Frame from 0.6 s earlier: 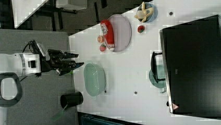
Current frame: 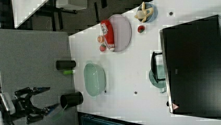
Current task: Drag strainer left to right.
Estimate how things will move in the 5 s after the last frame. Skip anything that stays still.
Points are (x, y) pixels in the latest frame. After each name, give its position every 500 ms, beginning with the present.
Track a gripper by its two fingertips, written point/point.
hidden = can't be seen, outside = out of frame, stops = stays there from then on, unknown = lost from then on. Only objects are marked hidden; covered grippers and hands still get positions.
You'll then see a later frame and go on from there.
green strainer: (95, 79) (95, 79) (95, 79) (95, 79) (95, 79) (95, 79) (95, 79) (99, 79) (106, 78) (112, 76) (118, 74)
robot gripper: (50, 88)/(59, 104) (64, 84)/(68, 98) (75, 80)/(77, 92) (85, 75)/(86, 87) (96, 75)/(97, 87) (98, 73)/(99, 86) (98, 71)/(99, 84) (102, 70)/(103, 83) (109, 69)/(110, 83) (117, 66)/(117, 81) (124, 64)/(124, 78)

